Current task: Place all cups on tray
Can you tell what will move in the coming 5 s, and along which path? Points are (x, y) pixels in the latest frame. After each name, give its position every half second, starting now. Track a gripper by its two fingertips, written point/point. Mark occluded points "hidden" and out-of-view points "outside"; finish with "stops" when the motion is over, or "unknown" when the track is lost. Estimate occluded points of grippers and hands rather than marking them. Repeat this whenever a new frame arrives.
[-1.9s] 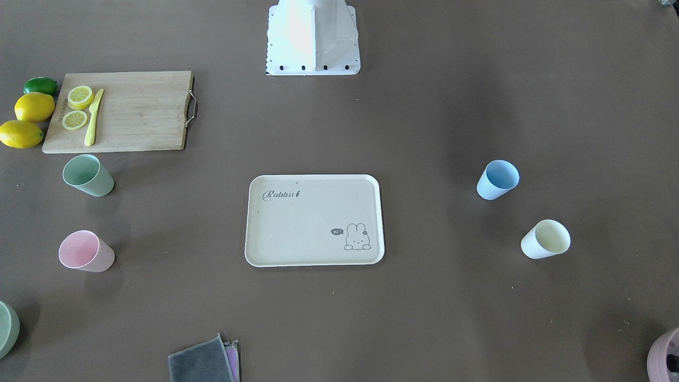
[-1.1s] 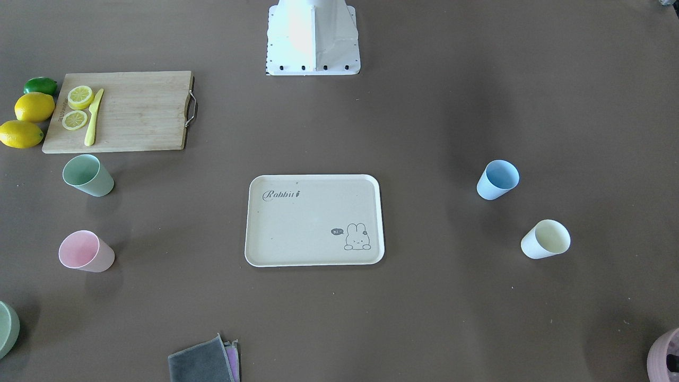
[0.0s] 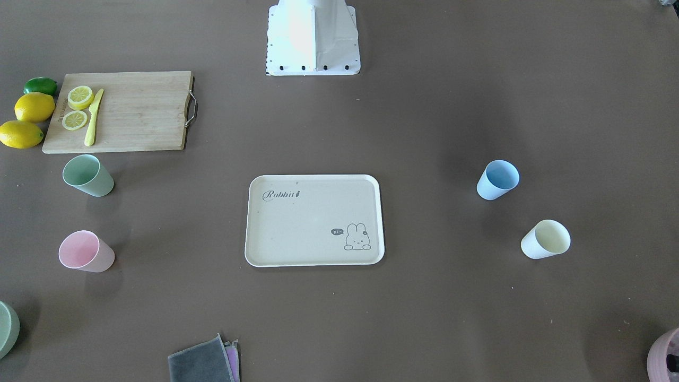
cream cup: (545, 240) (545, 240) (545, 240) (545, 240) (545, 240) (545, 240) (543, 238) (493, 235) (432, 232) (370, 229) (356, 228)
robot's left gripper: outside outside outside (652, 218)/(612, 208) (600, 237)/(563, 229) (583, 246)/(547, 239) (553, 247)/(540, 244) (536, 252)/(534, 251) (459, 236)/(457, 236) (376, 232)/(375, 232) (366, 230)/(361, 230)
robot's right gripper: outside outside outside (11, 190)/outside stops

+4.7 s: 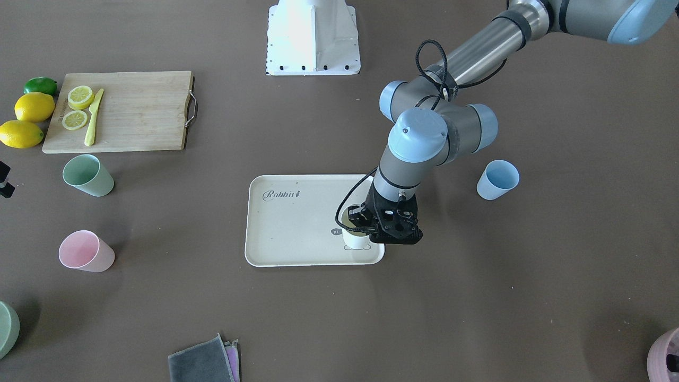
green cup: (88, 175) (88, 175) (88, 175) (88, 175) (88, 175) (88, 175) (88, 175) (119, 176) (179, 178) (229, 181) (263, 187)
robot's left gripper: (370, 234)/(369, 234) (371, 228)/(351, 226) (418, 241)/(376, 238) (545, 229)/(497, 220) (603, 224)/(554, 212) stops
robot's right gripper: (12, 190)/outside (12, 190)/outside (11, 184)/outside (25, 159)/outside (65, 166)/(22, 168) (84, 174)/(43, 179) (90, 177)/(59, 181) (92, 181)/(90, 181) (166, 185)/(165, 185) (245, 178)/(243, 178) (264, 183)/(258, 183)

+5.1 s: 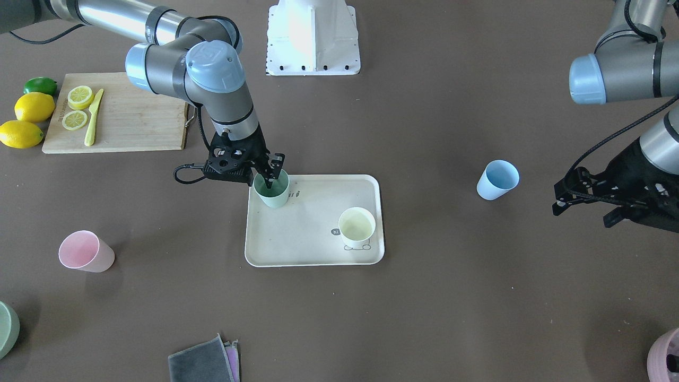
blue cup: (498, 179) (498, 179) (498, 179) (498, 179) (498, 179) (494, 178) (482, 176) (431, 177) (379, 177) (359, 182) (353, 186)
robot's left gripper: (602, 223)/(555, 211) (604, 214)/(558, 202) (569, 179)/(530, 170) (547, 175)/(511, 168) (540, 181)/(505, 174) (515, 184)/(491, 179) (491, 186)/(490, 185) (460, 190)/(459, 190) (391, 183)/(390, 183) (363, 190)/(361, 189) (380, 191)/(356, 188)
robot's right gripper: (270, 184)/(253, 182) (259, 186)/(219, 183) (178, 201)/(130, 200) (114, 203)/(63, 205) (96, 199)/(44, 203) (92, 199)/(40, 202) (89, 194)/(37, 197) (83, 192)/(32, 194) (65, 194)/(13, 198) (47, 201)/outside (46, 211)/outside

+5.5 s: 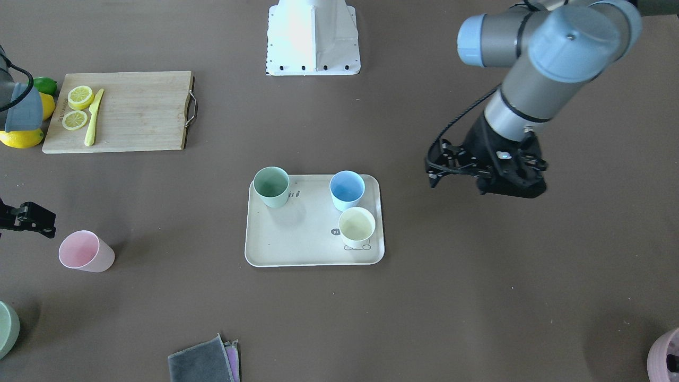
pink cup: (86, 251) (86, 251) (93, 251) (152, 242) (210, 234) (249, 229) (257, 230) (266, 231) stops
robot's left gripper: (518, 193)/(472, 185) (583, 199)/(535, 188) (585, 199)/(537, 188) (585, 199)/(536, 188) (584, 200)/(536, 189) (584, 201)/(536, 190) (583, 201)/(535, 190) (586, 200)/(540, 189) (648, 197)/(599, 191) outside outside
robot's right gripper: (58, 232)/(8, 237) (84, 244)/(38, 248) (93, 247)/(70, 249) (98, 250)/(97, 250) (181, 243)/(179, 243) (249, 227)/(247, 227) (268, 228)/(244, 228) (250, 238)/(207, 237) (99, 233)/(48, 238) outside outside

